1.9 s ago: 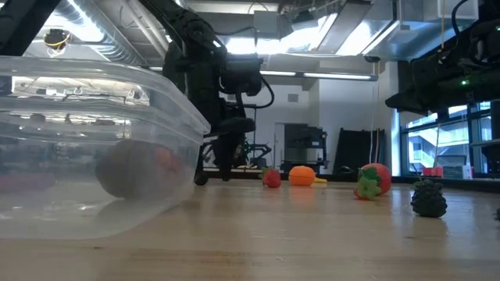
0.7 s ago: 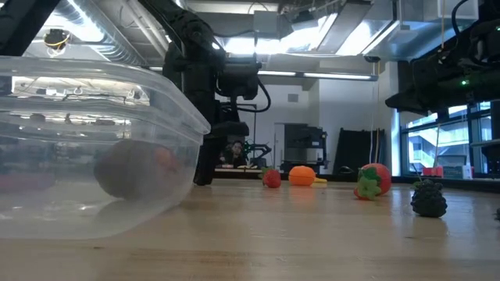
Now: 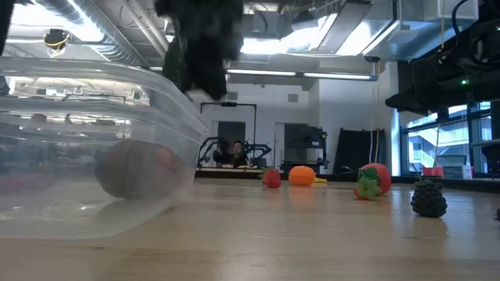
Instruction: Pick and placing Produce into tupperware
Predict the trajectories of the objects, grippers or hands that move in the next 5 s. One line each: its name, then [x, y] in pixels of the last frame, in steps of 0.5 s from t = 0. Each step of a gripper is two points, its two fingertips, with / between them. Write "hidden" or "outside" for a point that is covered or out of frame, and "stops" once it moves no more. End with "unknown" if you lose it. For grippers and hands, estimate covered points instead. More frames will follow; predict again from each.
dark blackberry: [215, 88] hidden hidden [62, 101] [46, 144] [29, 187] [27, 187] stops
robot's left gripper: [219, 98]/[222, 92] [156, 31]/[150, 18] [105, 47]/[88, 35] [72, 146]/[44, 145] [78, 158]/[41, 160] [118, 95]/[93, 91] outside [177, 26]/[170, 7] [180, 62]/[179, 50] [185, 63]/[187, 52] [183, 72]/[187, 63]
robot's right gripper: [385, 102]/[387, 104] [385, 102]/[387, 105] [384, 101]/[386, 105] [384, 101]/[386, 104] [384, 101]/[386, 104] [383, 78]/[384, 82] [397, 18]/[397, 22] [419, 30]/[420, 35] [392, 44]/[394, 48] [329, 65]/[330, 69] [298, 81]/[300, 86]

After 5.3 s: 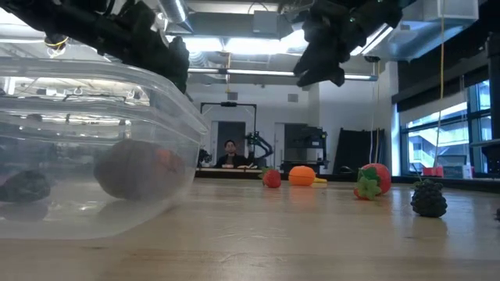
red strawberry: [271, 178] [271, 178] [271, 178] [271, 178] [271, 178] [271, 178] [272, 178] [273, 179] [257, 152] [234, 111] [169, 4]
robot's left gripper: [182, 73]/[187, 67] [182, 74]/[187, 68] [184, 73]/[187, 65] [184, 73]/[187, 64] [183, 75]/[187, 67] [182, 79]/[185, 71] [182, 79]/[185, 71] [181, 79]/[185, 72] [181, 79]/[185, 72] [182, 79]/[185, 72] [180, 81]/[183, 77]
robot's right gripper: [293, 73]/[296, 86] [295, 46]/[295, 66] [273, 76]/[281, 86] [267, 150]/[283, 153] [265, 160]/[282, 162] [261, 161]/[278, 164] [260, 173]/[277, 175] [264, 192]/[279, 191] [270, 192]/[277, 192] [218, 109]/[224, 116] outside

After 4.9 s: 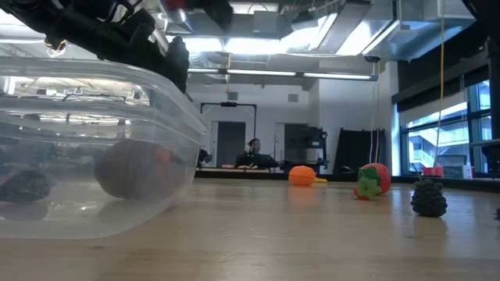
red strawberry: [173, 2] [143, 16] [130, 95] [124, 159] [104, 181] [110, 182] [115, 182] [121, 183] [130, 186] stops
robot's left gripper: [180, 81]/[183, 76] [179, 83]/[182, 79] [179, 83]/[182, 80] [179, 83]/[182, 80] [179, 83]/[182, 80] [179, 84]/[182, 80] [176, 89]/[179, 86] [171, 97]/[174, 94] stops
robot's right gripper: outside/[165, 6] [127, 12]/[134, 34] [111, 106]/[119, 123] [105, 153]/[116, 166] [102, 138]/[121, 165] [176, 7]/[186, 53] [350, 34]/[333, 61] [424, 186]/[395, 180] [462, 230]/[421, 218] [448, 230]/[429, 223] [274, 65]/[273, 79]

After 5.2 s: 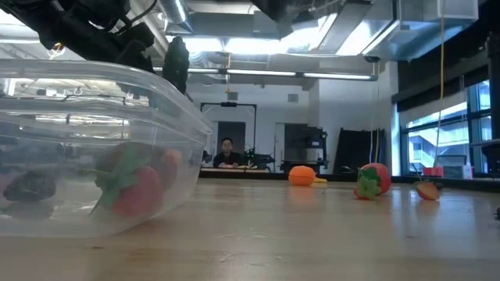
red strawberry: [130, 186] [130, 186] [130, 186] [130, 186] [118, 187] [107, 189] stops
bumpy blackberry: hidden hidden [139, 86] [150, 132] [150, 161] [150, 186] stops
robot's left gripper: [171, 97]/[174, 95] [171, 98]/[173, 95] [170, 99]/[173, 96] [170, 99]/[173, 96] [170, 99]/[173, 96] [169, 100]/[172, 97] [163, 109]/[165, 106] stops
robot's right gripper: outside outside/[143, 18] [138, 110]/[146, 120] [140, 126]/[149, 135] [152, 60]/[166, 93] [313, 7]/[300, 42] [443, 44]/[412, 84] outside/[473, 148] [489, 164]/[463, 175] outside/[464, 216] outside/[498, 242]

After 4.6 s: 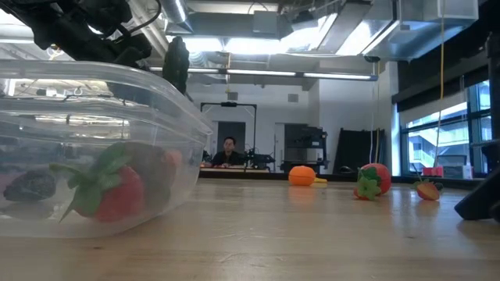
dark blackberry: [498, 214] [498, 214] [498, 214] [498, 214] hidden hidden [164, 103] [158, 115] [159, 157] [162, 180] [162, 180]
robot's right gripper: [496, 230]/[460, 222] outside outside outside [397, 90]/[396, 98] outside [153, 100]/[157, 106] [144, 108]/[156, 121] [141, 35]/[162, 72] [274, 39]/[277, 55] [353, 98]/[344, 112]

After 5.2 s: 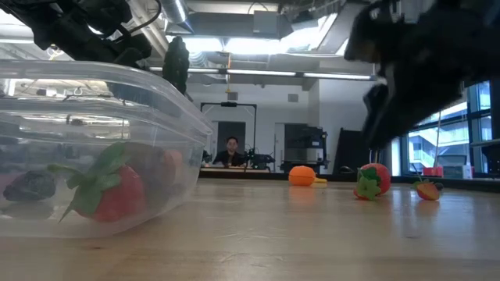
small leafy strawberry: [366, 189] [366, 189] [366, 189] [369, 188] [351, 170] hidden [120, 91] [119, 125] [107, 140] [62, 184] [61, 185]
robot's right gripper: [371, 151]/[359, 155] [366, 166]/[355, 164] [361, 194]/[351, 187] [356, 192]/[354, 190] [333, 171]/[333, 171] outside [94, 44]/[94, 44] [84, 109]/[85, 109] [83, 109]/[86, 111] [92, 50]/[106, 66] [236, 1]/[239, 23]

